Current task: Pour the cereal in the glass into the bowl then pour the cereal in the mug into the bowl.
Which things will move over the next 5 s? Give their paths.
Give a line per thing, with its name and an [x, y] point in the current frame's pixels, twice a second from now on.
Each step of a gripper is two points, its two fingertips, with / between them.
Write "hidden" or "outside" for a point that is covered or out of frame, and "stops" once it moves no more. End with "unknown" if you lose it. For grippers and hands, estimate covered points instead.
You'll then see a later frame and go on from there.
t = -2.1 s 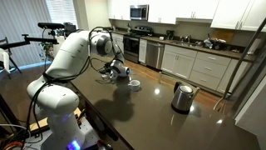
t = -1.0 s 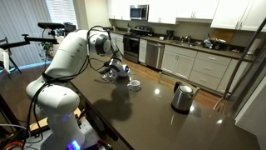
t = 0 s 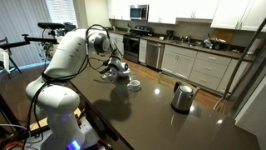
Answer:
gripper: [100, 73]/[105, 70] [100, 73]/[105, 70] [100, 74]/[106, 71] [101, 72]/[107, 68] [106, 71]/[111, 67] [113, 72]/[118, 68] [116, 73]/[122, 68] [119, 74]/[126, 70] [118, 75]/[126, 72] [114, 79]/[123, 77] [115, 81]/[122, 80]

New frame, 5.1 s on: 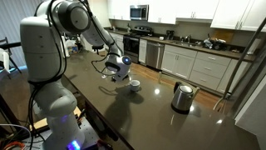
gripper: [115, 82]/[122, 80] [114, 82]/[123, 80] [115, 82]/[124, 80] [120, 84]/[129, 82] [119, 85]/[129, 85] [122, 86]/[131, 86] [124, 88]/[133, 88] [125, 89]/[135, 89] [127, 90]/[137, 90] [131, 93]/[141, 93] [133, 92]/[143, 91]

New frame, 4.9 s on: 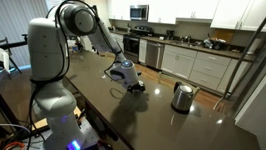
gripper: [132, 93]/[142, 92] [135, 89]/[144, 88] [131, 89]/[141, 89] [130, 90]/[139, 89] [130, 90]/[139, 89] [130, 90]/[139, 89] [132, 89]/[141, 88] [134, 88]/[143, 88] [133, 88]/[142, 88] [132, 86]/[141, 86] [132, 85]/[141, 85]

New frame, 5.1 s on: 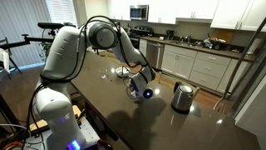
white mug: [134, 85] [134, 85] [133, 85] [133, 85] [134, 85] [135, 85] [136, 85] [135, 85] [133, 84] [130, 82] [127, 79]
gripper: [132, 85]/[141, 85] [131, 85]/[140, 85] [130, 85]/[139, 85] [130, 85]/[138, 85] [131, 85]/[140, 86] [133, 86]/[139, 86] [135, 85]/[138, 85] [136, 85]/[137, 85] [134, 86]/[135, 86] [130, 84]/[132, 84] [127, 81]/[128, 81]

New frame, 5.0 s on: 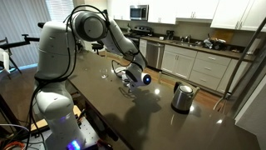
white mug: [127, 79] [126, 78] [127, 78] [128, 80] [127, 78] [126, 78] [126, 77] [126, 77] [125, 72] [125, 68] [126, 66]
gripper: [127, 81]/[128, 81] [125, 79]/[126, 79] [126, 78]/[127, 78] [127, 76]/[128, 76] [126, 74]/[128, 74] [125, 73]/[127, 73] [125, 74]/[127, 74] [127, 74]/[128, 73] [126, 70]/[127, 70] [127, 66]/[128, 65] [126, 66]/[127, 65]

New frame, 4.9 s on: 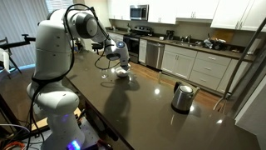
white mug: [126, 67] [127, 65] [127, 63] [131, 61] [127, 63] [126, 62] [127, 61] [127, 59] [127, 57] [126, 59] [126, 65]
gripper: [126, 66]/[127, 65] [125, 65]/[126, 64] [126, 63]/[127, 62] [131, 61]/[131, 60] [125, 63]/[126, 62] [126, 63]/[126, 62] [128, 62]/[128, 61] [126, 60]/[126, 58] [126, 58]/[126, 56] [125, 59]/[125, 58] [125, 64]/[125, 63]

